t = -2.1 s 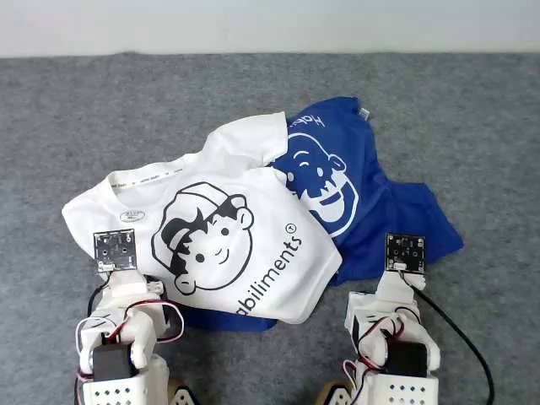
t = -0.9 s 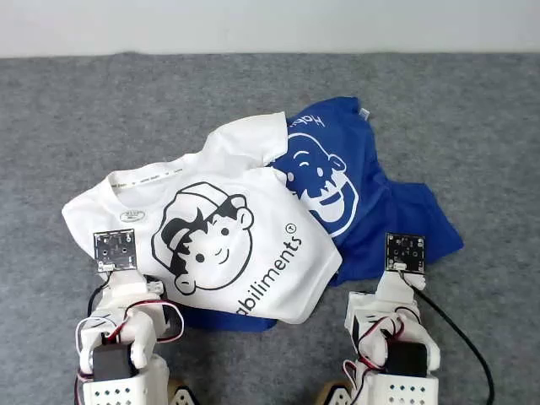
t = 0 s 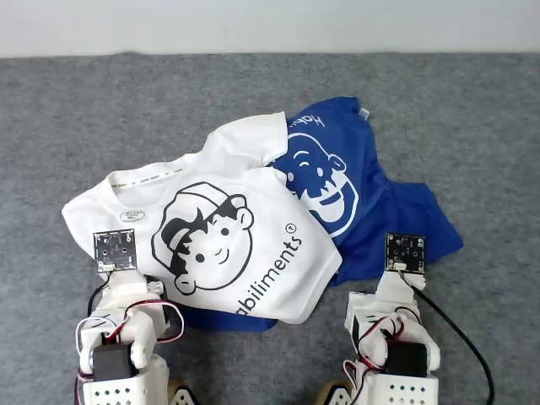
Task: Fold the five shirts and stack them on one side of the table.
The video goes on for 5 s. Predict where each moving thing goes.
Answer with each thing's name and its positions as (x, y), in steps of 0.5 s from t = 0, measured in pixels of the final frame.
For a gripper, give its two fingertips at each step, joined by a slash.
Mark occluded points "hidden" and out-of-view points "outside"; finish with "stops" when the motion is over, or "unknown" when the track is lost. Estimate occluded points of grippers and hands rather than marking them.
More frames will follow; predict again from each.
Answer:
white printed T-shirt: (213, 224) (213, 224) (213, 224) (213, 224) (213, 224) (213, 224) (213, 224) (213, 224) (213, 224) (210, 222) (184, 211)
blue printed T-shirt: (322, 219) (322, 219) (322, 219) (322, 219) (322, 219) (322, 219) (322, 219) (322, 219) (322, 219) (322, 219) (303, 208)
left gripper: (139, 284)/(149, 281) (139, 284)/(149, 281) (139, 284)/(149, 281) (137, 270)/(151, 267) (134, 238)/(153, 236) (133, 211)/(155, 209) (147, 188)/(173, 193) (211, 184)/(244, 212) (231, 186)/(279, 220) (239, 197)/(277, 227) (222, 193)/(232, 201)

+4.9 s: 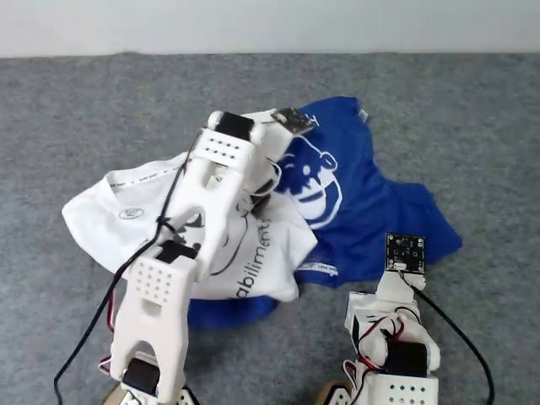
white printed T-shirt: (200, 217) (120, 190) (45, 193) (22, 215) (34, 236) (44, 252) stops
blue printed T-shirt: (322, 217) (226, 170) (113, 162) (61, 187) (58, 218) (55, 243) stops
red shirt: hidden (154, 207) (77, 209) hidden hidden hidden hidden hidden hidden hidden hidden
left gripper: (245, 202)/(256, 211) (129, 153)/(138, 160) outside outside outside outside outside (210, 180)/(236, 197) (229, 188)/(252, 203) (243, 195)/(263, 209) (250, 201)/(266, 213)

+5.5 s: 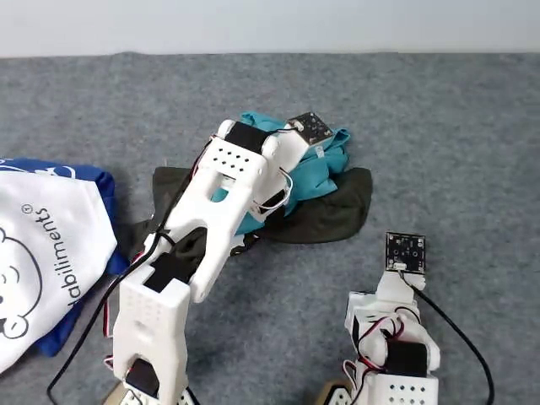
teal shirt: (273, 171) (266, 162) (259, 152) (121, 170) (51, 200) (53, 217) (56, 223) (59, 230) stops
left gripper: (256, 208)/(268, 218) (236, 178)/(246, 185) (215, 148)/(224, 153) (70, 163)/(77, 166) outside outside outside outside (30, 235)/(40, 230) (44, 266)/(54, 262) (47, 268)/(57, 265)
right gripper: (374, 295)/(364, 295) (374, 295)/(364, 295) (374, 295)/(364, 295) (374, 295)/(364, 295) (374, 295)/(364, 295) (374, 295)/(364, 295) (374, 295)/(364, 295) (374, 295)/(364, 295) (374, 295)/(364, 295) (374, 295)/(364, 295) (383, 264)/(372, 263)

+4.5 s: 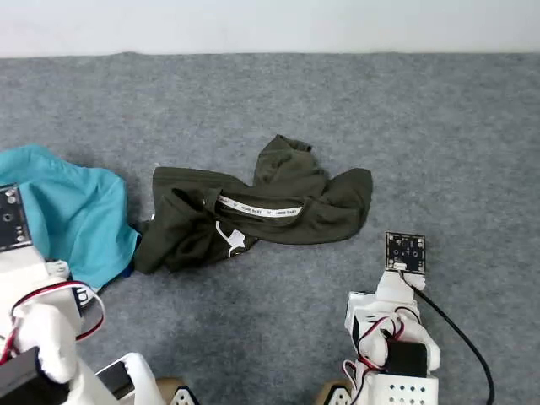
left gripper: (44, 266)/(54, 262) (47, 268)/(57, 265) (50, 270)/(60, 267) (84, 259)/(89, 260) (163, 228)/(157, 238) (221, 206)/(207, 223) (196, 221)/(187, 231) (197, 218)/(191, 224) (201, 216)/(194, 223) (193, 225)/(187, 232) (186, 234)/(179, 240)
right gripper: (374, 295)/(364, 295) (383, 264)/(372, 263) (391, 233)/(381, 230) (366, 212)/(354, 213) (290, 208)/(276, 217) (224, 207)/(208, 223) (198, 222)/(188, 231) (198, 218)/(191, 224) (201, 216)/(194, 223) (194, 225)/(188, 232) (188, 234)/(181, 240)

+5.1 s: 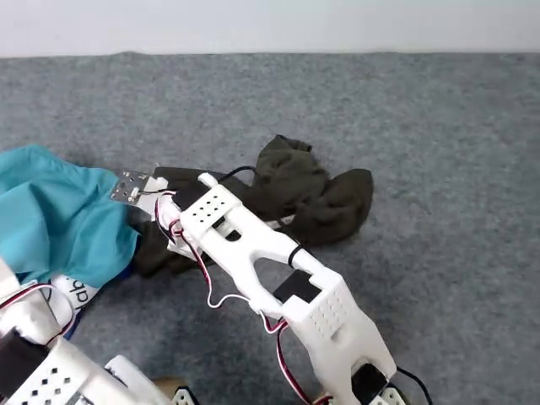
dark olive shirt: (251, 210) (259, 203) (274, 201) (285, 211) (296, 222) (307, 233) stops
left gripper: (185, 236)/(178, 242) (211, 207)/(204, 213) (294, 192)/(287, 198) (247, 217)/(247, 223) (201, 241)/(208, 247) (154, 266)/(169, 272) (121, 269)/(135, 271) (109, 271)/(122, 272) (108, 272)/(121, 273) (143, 262)/(161, 268) (191, 253)/(211, 271)
right gripper: (186, 236)/(180, 242) (211, 208)/(204, 214) (295, 196)/(289, 202) (351, 217)/(343, 222) (407, 237)/(397, 243) (463, 258)/(451, 263) (369, 257)/(352, 267) (357, 267)/(341, 279) (385, 270)/(374, 278) (418, 255)/(407, 261) (455, 261)/(440, 270)

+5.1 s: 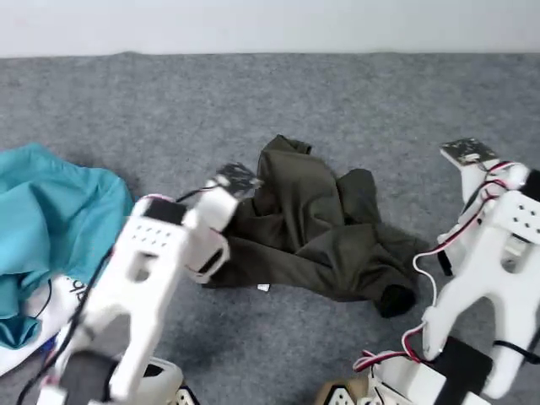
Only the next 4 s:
dark olive shirt: (308, 234) (308, 234) (293, 231) (274, 228) (255, 224) (255, 224) (255, 224) (251, 217) (246, 203)
left gripper: (201, 251)/(221, 272) (209, 268)/(229, 287) (178, 249)/(194, 263) (138, 220)/(149, 228) (98, 191)/(104, 194) (96, 190)/(102, 193) (98, 191)/(104, 194) (97, 182)/(103, 185) (100, 176)/(106, 180)
right gripper: (462, 263)/(446, 273) (472, 269)/(456, 280) (429, 263)/(412, 276) (373, 255)/(354, 270) (317, 246)/(296, 263) (297, 251)/(277, 270) (296, 253)/(282, 265) (317, 199)/(309, 205) (328, 146)/(321, 151)

